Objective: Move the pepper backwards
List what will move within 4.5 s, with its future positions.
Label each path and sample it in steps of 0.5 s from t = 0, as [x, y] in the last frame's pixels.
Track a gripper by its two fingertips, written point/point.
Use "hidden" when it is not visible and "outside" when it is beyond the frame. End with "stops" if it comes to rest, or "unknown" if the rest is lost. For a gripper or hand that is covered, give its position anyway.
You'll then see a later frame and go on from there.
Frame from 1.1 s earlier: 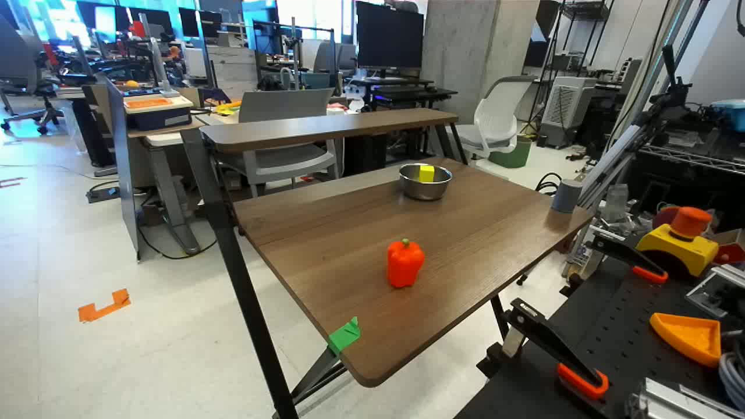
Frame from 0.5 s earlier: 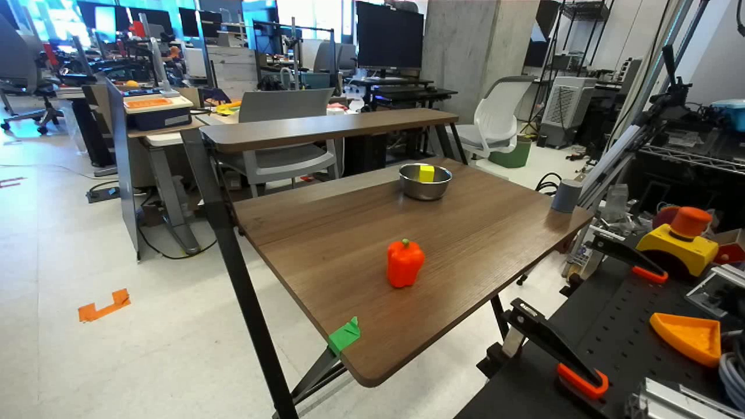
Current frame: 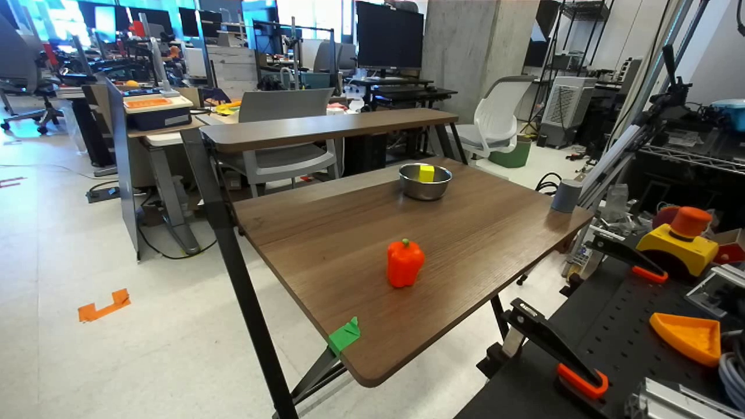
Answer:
red bell pepper: [405, 264] [405, 264] [405, 264] [405, 264] [405, 264] [398, 253] [375, 208] [367, 184] [358, 199] [353, 204]
gripper: outside [479, 70]/[414, 69] [431, 156]/[368, 173] [434, 212]/[378, 236] [438, 243]/[389, 268] [415, 261]/[389, 275] [392, 209]/[365, 219] [382, 189]/[357, 192] [370, 210]/[347, 213] [371, 201]/[327, 208]

